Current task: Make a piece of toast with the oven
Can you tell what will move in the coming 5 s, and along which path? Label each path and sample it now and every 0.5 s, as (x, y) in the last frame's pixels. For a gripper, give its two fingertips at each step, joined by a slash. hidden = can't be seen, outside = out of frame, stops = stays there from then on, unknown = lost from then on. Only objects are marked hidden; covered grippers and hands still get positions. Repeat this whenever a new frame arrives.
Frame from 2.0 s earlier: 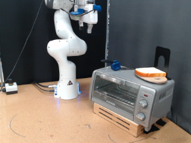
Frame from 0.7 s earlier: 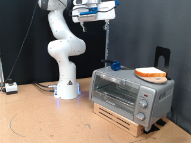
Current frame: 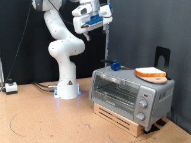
glass oven door with grey handle: (114, 94) (114, 94) (114, 94) (114, 94) (114, 94) (114, 94) (114, 94) (112, 95) (111, 96) (107, 100) (105, 104)
gripper: (90, 40)/(104, 34) (95, 43)/(107, 35) (92, 57)/(105, 50) (95, 59)/(106, 50) (96, 67)/(106, 58) (94, 78)/(105, 70) (93, 84)/(104, 76) (90, 86)/(102, 79) (87, 93)/(101, 87) (81, 100)/(96, 93) (77, 104)/(92, 97)

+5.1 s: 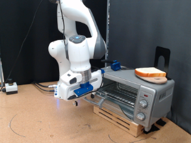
glass oven door with grey handle: (104, 104) (102, 111) (100, 116) (100, 119) stops
gripper: (77, 104)/(92, 98) (78, 111)/(94, 104) (72, 116)/(89, 110) (57, 115)/(74, 109) (71, 106)/(85, 95) (78, 89)/(90, 76) (79, 81)/(90, 70) (100, 68)/(102, 57) (107, 59)/(102, 52) (117, 51)/(110, 50) (118, 43)/(109, 41)

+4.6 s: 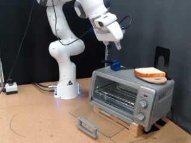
gripper: (118, 49)/(110, 48) (117, 41)/(109, 39) (116, 42)/(108, 39) (114, 39)/(107, 38) (111, 41)/(106, 39) (112, 48)/(107, 45) (115, 56)/(108, 53) (115, 61)/(108, 57) (117, 65)/(109, 61) (119, 68)/(111, 64) (121, 68)/(113, 63)

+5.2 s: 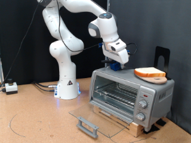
black-handled fork with blue grip block: (115, 65) (115, 65) (115, 65) (115, 66) (115, 66) (115, 66) (115, 66) (117, 61) (116, 55) (110, 52) (101, 54)
gripper: (121, 68)/(113, 63) (121, 68)/(113, 64) (119, 67)/(114, 65) (118, 68)/(114, 65) (119, 69)/(112, 65) (119, 69)/(111, 65) (117, 68)/(113, 66) (118, 64)/(115, 62) (119, 54)/(115, 53) (111, 55)/(108, 54) (103, 55)/(101, 54)

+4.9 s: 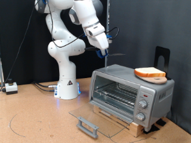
black-handled fork with blue grip block: (103, 53) (94, 59) (86, 65) (96, 64) (101, 67) (105, 69) (108, 71) (111, 71) (116, 70) (122, 70) (128, 70)
gripper: (103, 55)/(101, 53) (94, 62)/(93, 60) (85, 68)/(85, 66) (95, 66)/(94, 64) (102, 69)/(100, 67) (102, 73)/(100, 70) (107, 74)/(105, 71) (111, 74)/(109, 71) (115, 71)/(113, 69) (123, 73)/(121, 71) (131, 73)/(128, 70)

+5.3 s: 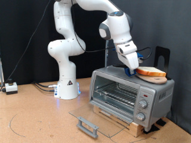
black-handled fork with blue grip block: (132, 71) (128, 69) (125, 67) (118, 67) (105, 69) (93, 72) (85, 77) (79, 83) (72, 89) (81, 90) (94, 90)
slice of bread: (150, 71) (148, 68) (144, 65) (138, 64) (126, 66) (114, 69) (105, 74) (98, 81) (90, 87) (98, 89) (110, 89)
gripper: (131, 73)/(129, 71) (129, 73)/(127, 70) (124, 68)/(122, 65) (119, 69)/(116, 66) (102, 71)/(100, 68) (93, 74)/(91, 71) (74, 76)/(73, 73) (69, 78)/(68, 75) (67, 90)/(65, 86) (76, 97)/(73, 93) (92, 96)/(89, 92)

